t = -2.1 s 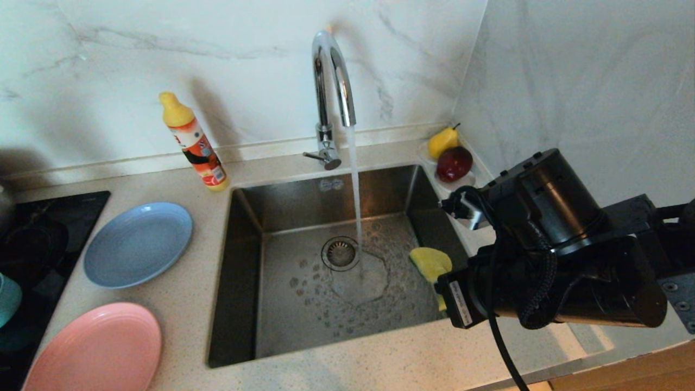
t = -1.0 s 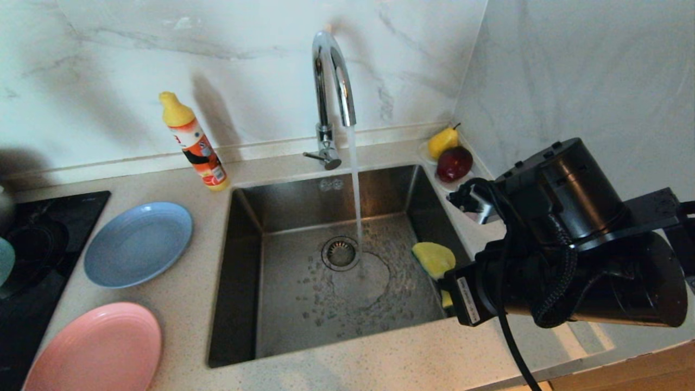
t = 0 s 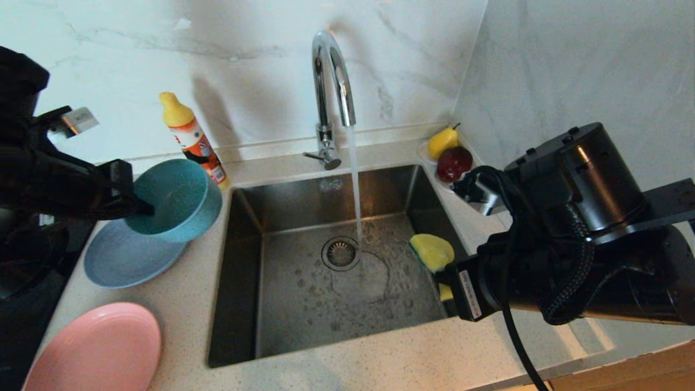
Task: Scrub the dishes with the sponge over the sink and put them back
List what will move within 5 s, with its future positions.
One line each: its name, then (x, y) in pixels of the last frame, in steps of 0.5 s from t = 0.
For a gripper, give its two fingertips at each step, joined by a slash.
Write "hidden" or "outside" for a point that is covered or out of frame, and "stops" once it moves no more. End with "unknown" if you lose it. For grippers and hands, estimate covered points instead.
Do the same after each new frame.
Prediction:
teal bowl: (173, 201) (264, 210) (302, 215) (326, 220) (348, 223) (351, 218) (347, 215) (344, 218) (342, 221) (315, 200) (289, 163)
robot's left gripper: (147, 212)/(148, 211) (238, 215)/(239, 215) (295, 228)/(296, 228) (316, 235)/(317, 235) (322, 228)/(322, 228) (324, 226)/(325, 226) (320, 221)/(321, 220) (321, 220)/(322, 220) (316, 228)/(317, 228) (285, 205)/(286, 205) (259, 169)/(260, 169)

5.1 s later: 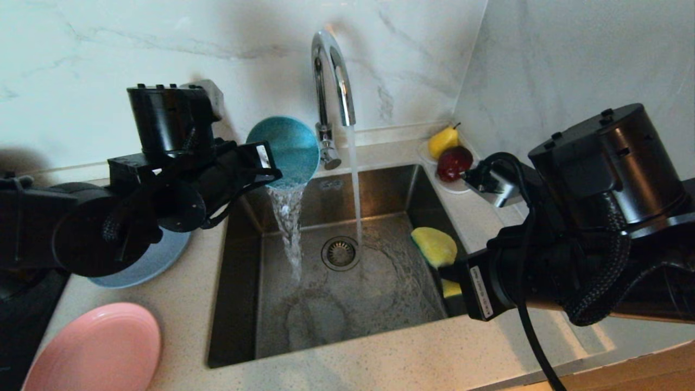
teal bowl: (282, 153) (263, 121) (245, 88) (233, 78) (235, 109) (259, 191) (287, 234) (317, 226) (335, 221) (337, 225) (339, 230)
yellow and green sponge: (439, 260) (437, 263) (436, 266) (434, 267) (431, 270) (421, 276) (402, 283) (380, 284) (362, 275) (355, 251) (351, 231)
robot's left gripper: (252, 153)/(253, 153) (242, 119)/(243, 119) (212, 78)/(213, 78) (191, 61)/(193, 61) (209, 103)/(210, 103) (222, 194)/(223, 194) (259, 223)/(261, 223) (293, 200)/(294, 200) (303, 203)/(304, 204) (303, 205)/(304, 205) (306, 212)/(307, 212)
robot's right gripper: (446, 269)/(447, 269) (445, 272)/(446, 272) (443, 275)/(445, 274) (441, 277)/(443, 277) (440, 277)/(441, 277) (425, 277)/(426, 276) (415, 292)/(416, 292) (383, 307)/(384, 306) (358, 280)/(359, 280) (360, 253)/(361, 253) (351, 237)/(352, 237)

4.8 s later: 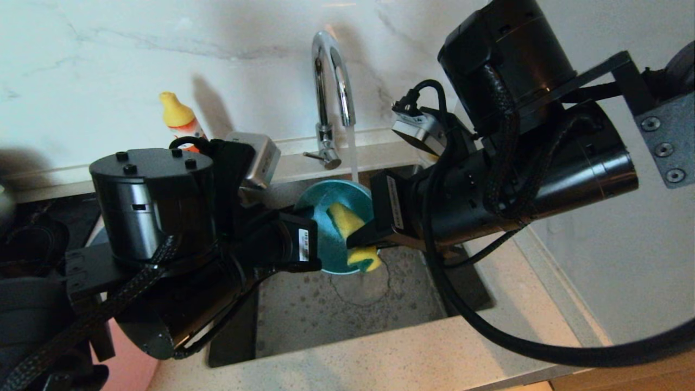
teal bowl: (338, 227) (341, 234) (341, 238) (340, 228) (337, 219) (335, 215) (335, 215) (336, 214) (335, 213) (335, 219) (334, 224)
yellow and green sponge: (353, 237) (348, 224) (353, 223) (365, 227) (357, 241) (347, 252) (347, 254) (356, 243) (367, 221) (363, 206) (351, 212)
robot's left gripper: (305, 208)/(306, 208) (308, 214)/(309, 214) (307, 217)/(308, 217) (306, 212)/(307, 212) (302, 198)/(303, 199) (303, 198)/(304, 198) (303, 196)/(304, 197) (300, 195)/(301, 195) (299, 195)/(301, 195) (300, 201)/(301, 201) (301, 205)/(302, 206)
robot's right gripper: (354, 241)/(355, 241) (347, 227)/(348, 228) (352, 222)/(353, 222) (372, 231)/(373, 232) (364, 242)/(366, 242) (335, 264)/(336, 264) (340, 269)/(342, 269) (367, 246)/(368, 246) (380, 227)/(381, 227) (376, 197)/(377, 198) (358, 209)/(360, 209)

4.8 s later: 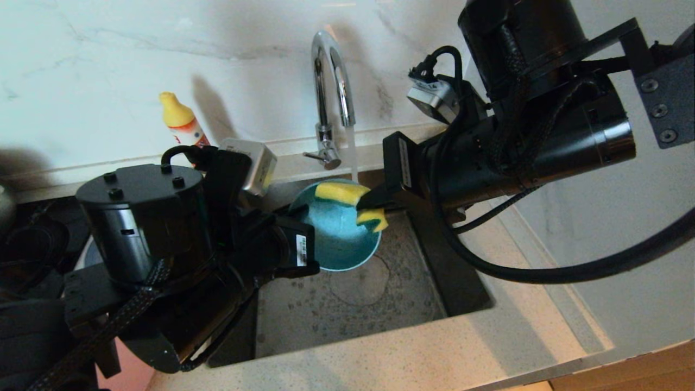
yellow and green sponge: (353, 204) (347, 224) (342, 243) (337, 257) (343, 254) (366, 230) (388, 197) (421, 172) (446, 180) (448, 197) (447, 206)
robot's left gripper: (301, 207)/(302, 207) (301, 204)/(302, 204) (300, 200)/(301, 200) (299, 199)/(301, 200) (299, 196)/(300, 196) (298, 195)/(299, 195) (299, 196)/(300, 197) (297, 196)/(299, 196) (290, 216)/(291, 216) (291, 223)/(292, 223) (311, 227)/(312, 227)
robot's right gripper: (365, 203)/(366, 203) (356, 220)/(357, 220) (359, 242)/(361, 242) (335, 268)/(336, 269) (351, 258)/(352, 259) (378, 234)/(379, 234) (397, 197)/(398, 198) (421, 172)/(422, 173) (447, 183)/(448, 183) (448, 202)/(449, 203) (446, 213)/(447, 213)

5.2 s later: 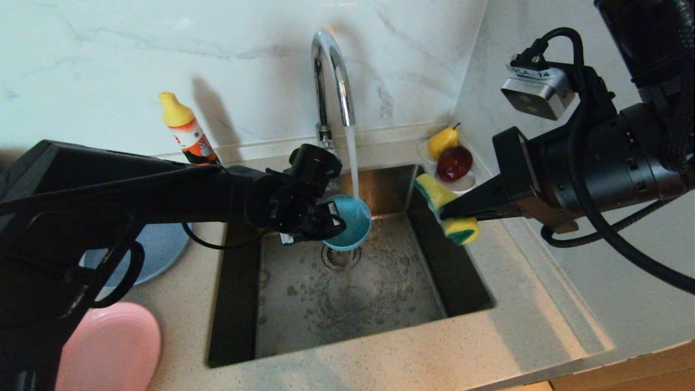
teal bowl: (342, 223) (344, 226) (341, 229) (340, 231) (331, 227) (306, 192) (287, 141) (276, 100) (267, 92) (259, 92) (250, 100)
yellow and green sponge: (446, 209) (445, 213) (445, 214) (443, 215) (444, 216) (441, 218) (437, 222) (434, 226) stops
robot's left gripper: (316, 228)/(317, 227) (320, 230)/(320, 230) (315, 235)/(316, 234) (315, 236)/(316, 236) (303, 232)/(304, 232) (273, 204)/(274, 204) (254, 144)/(255, 143) (246, 103)/(247, 102) (220, 70)/(221, 70) (203, 56)/(205, 56) (221, 103)/(222, 103)
robot's right gripper: (446, 213)/(447, 214) (445, 217)/(447, 217) (445, 218)/(446, 218) (443, 219)/(444, 220) (444, 221)/(445, 222) (442, 220)/(443, 221) (437, 226)/(438, 227) (434, 230)/(435, 231) (433, 231)/(434, 231) (431, 231)/(432, 231) (438, 235)/(439, 236)

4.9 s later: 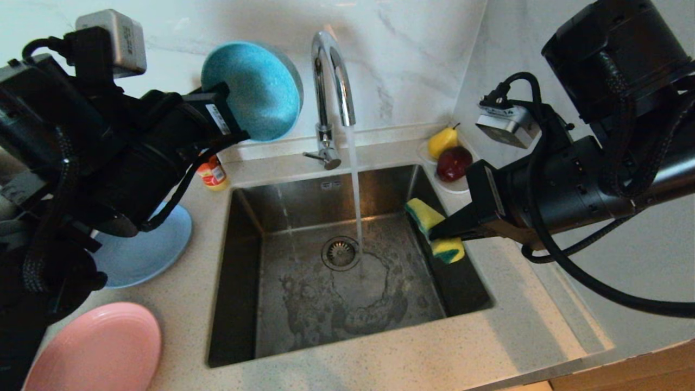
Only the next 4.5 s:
teal bowl: (252, 92) (239, 151) (152, 156) (84, 185) (18, 217) (14, 251) (10, 272) (9, 281) stops
yellow and green sponge: (435, 230) (443, 229) (445, 230) (446, 235) (446, 241) (443, 238) (442, 239) (441, 237) (443, 236) (447, 237)
robot's left gripper: (219, 90)/(220, 90) (210, 156)/(211, 156) (116, 171)/(118, 170) (30, 194)/(31, 193) outside outside outside outside outside outside
robot's right gripper: (436, 234)/(437, 235) (444, 234)/(445, 234) (447, 234)/(448, 235) (446, 236)/(447, 236) (448, 245)/(449, 245) (443, 240)/(444, 241) (443, 242)/(444, 243) (443, 241)/(444, 241) (445, 240)/(446, 240) (449, 241)/(450, 241)

